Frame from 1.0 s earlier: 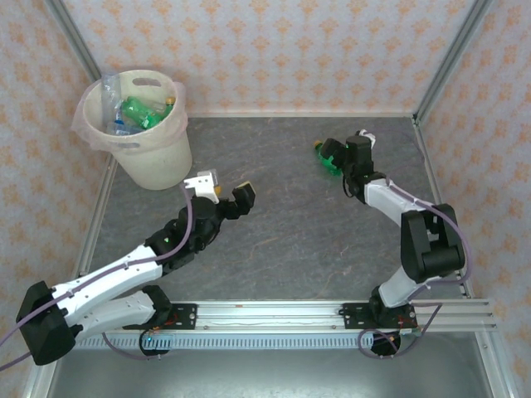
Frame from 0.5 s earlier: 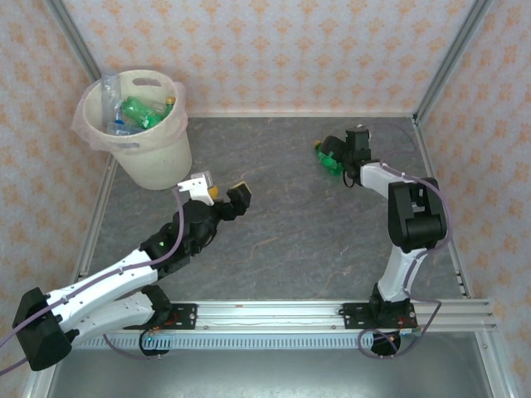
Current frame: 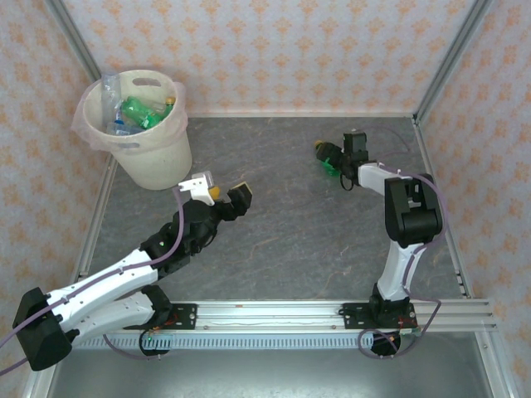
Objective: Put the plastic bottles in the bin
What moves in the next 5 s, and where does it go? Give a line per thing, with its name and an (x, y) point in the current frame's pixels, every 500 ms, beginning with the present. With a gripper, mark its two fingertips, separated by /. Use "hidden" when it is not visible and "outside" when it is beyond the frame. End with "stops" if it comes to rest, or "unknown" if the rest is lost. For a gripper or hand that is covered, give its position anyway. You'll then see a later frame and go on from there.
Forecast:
green plastic bottle with yellow cap: (329, 160) (327, 161) (318, 157) (298, 160) (265, 174) (260, 179) (259, 180) (254, 177) (231, 161) hidden hidden
robot's left gripper: (218, 188)/(244, 184) (216, 190)/(242, 185) (216, 190)/(241, 184) (223, 178)/(246, 170) (229, 159)/(248, 152) (238, 158)/(251, 153) (243, 156)/(252, 153) (245, 155)/(250, 153) (216, 139)/(222, 137) (148, 101)/(158, 97) (108, 78)/(118, 74)
robot's right gripper: (323, 152)/(344, 163) (317, 160)/(336, 169) (314, 165)/(328, 170) (288, 165)/(303, 164) (261, 187)/(277, 178) (256, 192)/(272, 181) (256, 195)/(272, 184) (252, 197)/(278, 179) (256, 190)/(285, 174) (264, 184)/(295, 170) (266, 184)/(296, 169)

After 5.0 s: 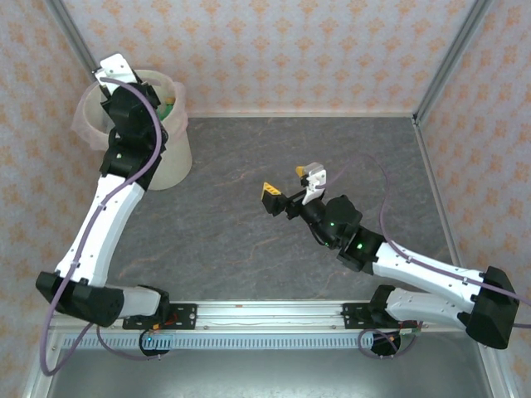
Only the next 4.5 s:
robot's left gripper: (109, 79)/(119, 74) (110, 59)/(118, 54) (110, 69)/(140, 51) (109, 90)/(139, 70) (145, 138)/(176, 124) (144, 200)/(173, 188) (137, 201)/(166, 188) (141, 193)/(169, 183) (140, 190)/(169, 180) (142, 188)/(171, 179)
robot's right gripper: (266, 183)/(296, 169) (269, 190)/(297, 176) (269, 191)/(297, 177) (272, 191)/(301, 179) (288, 187)/(319, 180) (316, 174)/(349, 177) (346, 183)/(378, 191) (362, 186)/(391, 195) (363, 183)/(393, 190) (361, 181)/(390, 188)

